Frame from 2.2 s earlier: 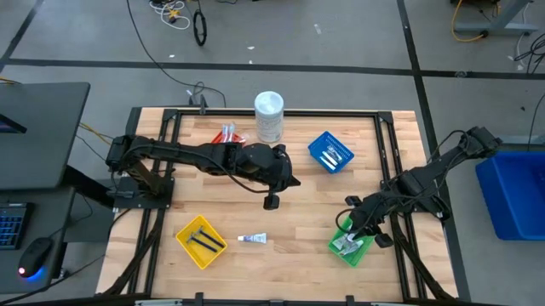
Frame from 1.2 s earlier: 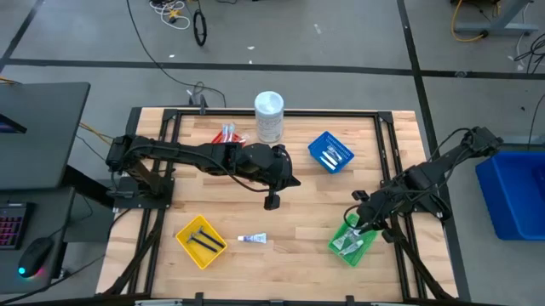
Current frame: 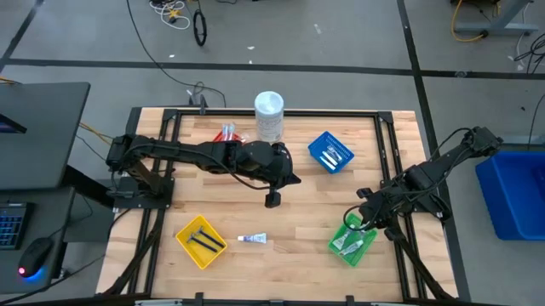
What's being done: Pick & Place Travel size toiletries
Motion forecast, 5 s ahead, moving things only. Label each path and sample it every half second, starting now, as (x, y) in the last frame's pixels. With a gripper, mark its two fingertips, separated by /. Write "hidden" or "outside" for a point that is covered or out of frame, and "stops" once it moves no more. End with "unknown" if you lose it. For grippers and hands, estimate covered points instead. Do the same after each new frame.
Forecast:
robot's left gripper: (300, 181)/(300, 182) (300, 181)/(300, 181) (301, 181)/(301, 181) (300, 180)/(300, 181) (287, 172)/(287, 173) (283, 184)/(283, 185) (276, 201)/(276, 201) (265, 211)/(265, 211) (253, 225)/(253, 225) (249, 230)/(249, 230) (246, 239)/(246, 239)
robot's right gripper: (366, 230)/(363, 226) (372, 234)/(366, 224) (360, 235)/(355, 227) (343, 225)/(342, 223) (330, 208)/(330, 208) (327, 200)/(327, 200) stops

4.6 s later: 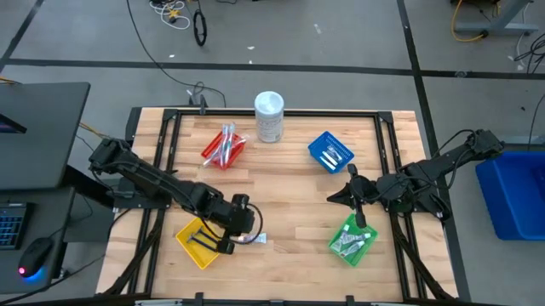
robot's left gripper: (248, 232)/(248, 232) (246, 238)/(246, 238) (243, 243)/(243, 243) (243, 237)/(242, 242) (242, 236)/(241, 247) (243, 235)/(242, 245) (242, 236)/(241, 246) (242, 239)/(241, 246) stops

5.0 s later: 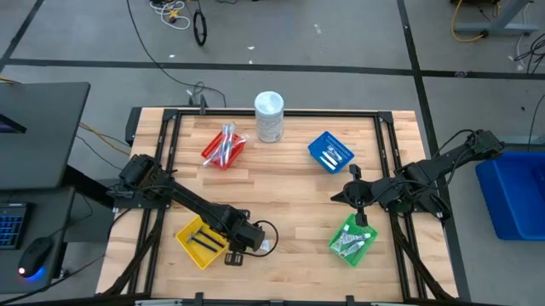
small white toothpaste tube: (255, 244) (266, 236) (277, 225) (287, 214) (294, 204) (298, 196) (301, 189) (302, 185) (302, 182) (300, 179) (298, 176)
robot's left gripper: (243, 242)/(243, 247) (256, 234)/(255, 239) (265, 227)/(264, 231) (273, 217)/(273, 222) (287, 207)/(287, 212) (289, 202)/(289, 207) (294, 195)/(293, 200) (296, 187)/(296, 192) (297, 185)/(296, 191) (295, 179)/(295, 184) (288, 178)/(288, 183)
robot's right gripper: (331, 199)/(331, 199) (331, 199)/(331, 199) (330, 199)/(330, 199) (328, 199)/(328, 199) (326, 198)/(326, 198) (325, 198)/(325, 197) (325, 197)/(325, 196) (325, 192)/(325, 192) (320, 189)/(320, 183) (313, 183)/(316, 167) (312, 172)/(314, 161)

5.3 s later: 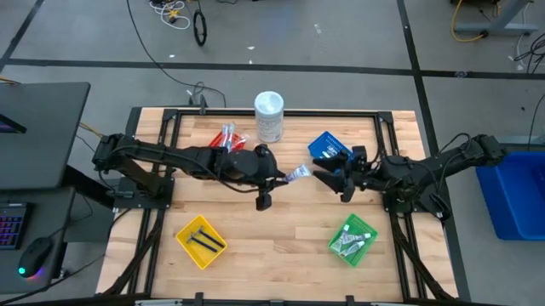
robot's left gripper: (287, 177)/(288, 182) (286, 178)/(287, 183) (285, 177)/(286, 182) (283, 177)/(284, 182) (283, 177)/(284, 182) (283, 177)/(284, 182) (283, 177)/(284, 182) (283, 177)/(284, 182) (283, 176)/(284, 185) (281, 174)/(283, 189) (275, 173)/(276, 185)
robot's right gripper: (313, 173)/(312, 162) (310, 169)/(313, 157) (301, 176)/(304, 164) (301, 174)/(303, 165) (302, 171)/(303, 167) (302, 170)/(302, 169) (302, 170)/(302, 170) (302, 170)/(302, 170) (302, 170)/(302, 170) (302, 171)/(302, 171) (312, 173)/(312, 173)

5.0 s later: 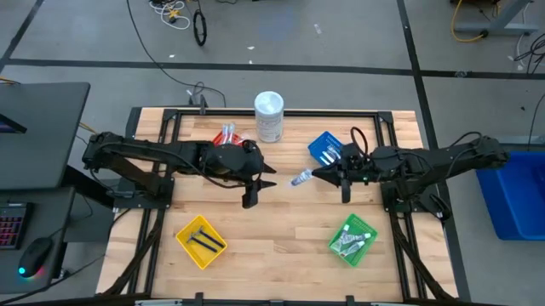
small white toothpaste tube: (302, 177) (311, 195) (325, 205) (341, 216) (349, 234) (350, 240) (352, 245) (354, 247) stops
robot's left gripper: (275, 173)/(276, 185) (276, 176)/(276, 181) (267, 171)/(267, 171) (261, 167)/(261, 167) (260, 168)/(260, 168) (260, 167)/(260, 168) (260, 167)/(260, 168) (260, 167)/(260, 168) (260, 168)/(260, 168) (260, 167)/(260, 167) (246, 172)/(246, 172)
robot's right gripper: (312, 173)/(312, 173) (319, 190)/(319, 190) (336, 199)/(336, 199) (350, 210)/(350, 210) (357, 230)/(357, 230) (355, 239)/(355, 239) (355, 239)/(355, 239) (357, 240)/(357, 238) (354, 241)/(353, 236) (336, 221)/(335, 219) (334, 218)/(334, 217)

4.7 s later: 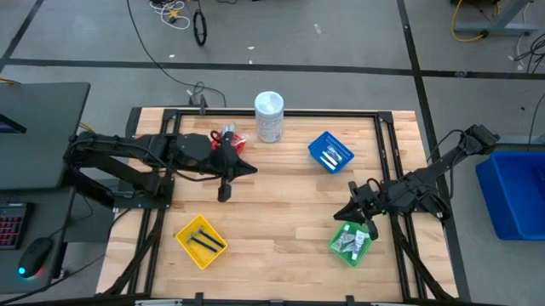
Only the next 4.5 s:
robot's left gripper: (257, 170)/(257, 170) (235, 173)/(235, 173) (218, 175)/(218, 176) (216, 180)/(215, 181) (216, 188)/(216, 188) (214, 187)/(214, 188) (213, 185)/(213, 186) (214, 178)/(214, 180) stops

